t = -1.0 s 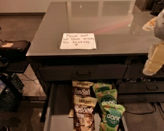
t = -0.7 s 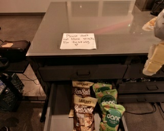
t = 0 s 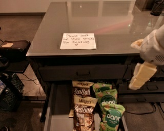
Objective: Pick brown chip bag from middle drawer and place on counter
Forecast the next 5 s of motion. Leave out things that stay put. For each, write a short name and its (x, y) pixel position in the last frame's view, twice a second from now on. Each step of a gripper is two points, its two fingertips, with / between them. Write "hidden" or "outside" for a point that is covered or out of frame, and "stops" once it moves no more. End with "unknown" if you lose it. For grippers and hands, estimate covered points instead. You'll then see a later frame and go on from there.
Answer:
white robot gripper with tan fingers: (131, 46)/(131, 88) (120, 65)/(120, 102) (115, 74)/(115, 109) (110, 79)/(110, 113) (103, 85)/(101, 118) (96, 89)/(93, 122) (92, 90)/(90, 123) (90, 91)/(87, 123) (90, 91)/(88, 123) (91, 91)/(89, 121) (91, 91)/(90, 119)

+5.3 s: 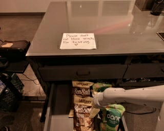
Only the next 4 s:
brown Late July sea salt chip bag: (84, 115) (84, 115) (84, 115) (84, 116) (83, 115) (81, 112) (80, 108) (81, 105) (80, 103)
white robot gripper with tan fingers: (91, 91)/(90, 117) (91, 94)/(90, 116) (91, 98)/(90, 114) (89, 102)/(89, 109) (87, 102)/(86, 106) (86, 101)/(85, 104) (86, 99)/(85, 103) (87, 97)/(87, 101) (87, 94)/(86, 98)

